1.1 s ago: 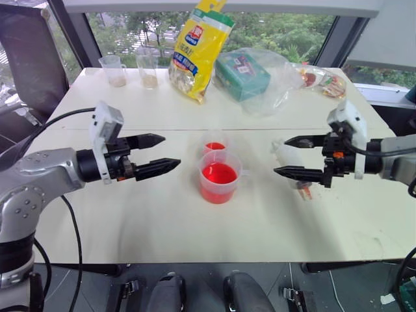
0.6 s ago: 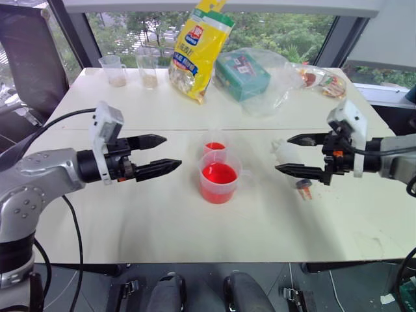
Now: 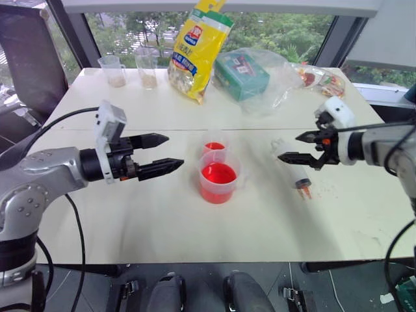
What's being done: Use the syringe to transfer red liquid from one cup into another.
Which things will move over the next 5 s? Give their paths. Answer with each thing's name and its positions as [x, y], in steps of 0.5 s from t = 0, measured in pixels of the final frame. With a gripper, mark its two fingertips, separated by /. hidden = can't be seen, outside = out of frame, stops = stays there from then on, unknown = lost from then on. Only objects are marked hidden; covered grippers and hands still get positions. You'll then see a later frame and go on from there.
large clear plastic syringe: [292, 166] [292, 166] [291, 160] [271, 112] [241, 132] [217, 148] [215, 155] [217, 156] [219, 154] [219, 151] [217, 148]
left gripper: [185, 161]/[170, 138] [190, 160]/[174, 137] [191, 158]/[174, 135] [188, 144]/[172, 120] [191, 131]/[177, 107] [196, 123]/[183, 99] [207, 129]/[195, 108] [218, 128]/[213, 116] [220, 122]/[218, 119] [220, 117]/[217, 114] [216, 112]/[212, 106]
right gripper: [277, 157]/[294, 138] [276, 165]/[296, 156] [275, 154]/[288, 149] [254, 102]/[269, 98] [225, 124]/[242, 117] [201, 144]/[220, 134] [200, 152]/[218, 140] [201, 153]/[220, 141] [204, 151]/[222, 139] stops

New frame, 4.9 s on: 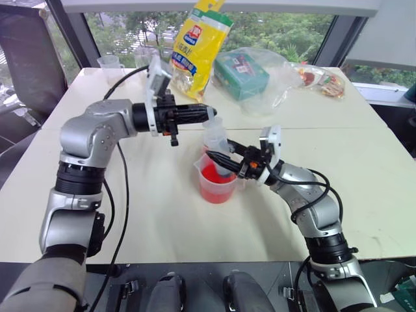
large clear plastic syringe: [218, 148] [214, 147] [215, 123] [211, 80] [209, 98] [209, 108] [209, 110] [211, 109] [213, 104] [219, 90] [225, 76]
left gripper: [217, 112]/[214, 109] [213, 111]/[203, 94] [175, 125]/[161, 106] [182, 119]/[166, 99] [206, 94]/[190, 74] [216, 81]/[204, 69] [214, 75]/[210, 73] [216, 77]/[211, 74] [213, 85]/[207, 80] [204, 100]/[194, 89] [195, 116]/[181, 98]
right gripper: [205, 151]/[223, 138] [201, 153]/[219, 140] [200, 127]/[219, 114] [196, 81]/[216, 74] [195, 98]/[213, 89] [195, 108]/[213, 98] [196, 110]/[214, 100] [197, 108]/[216, 98] [200, 101]/[219, 91] [205, 85]/[225, 76] [210, 69]/[231, 62]

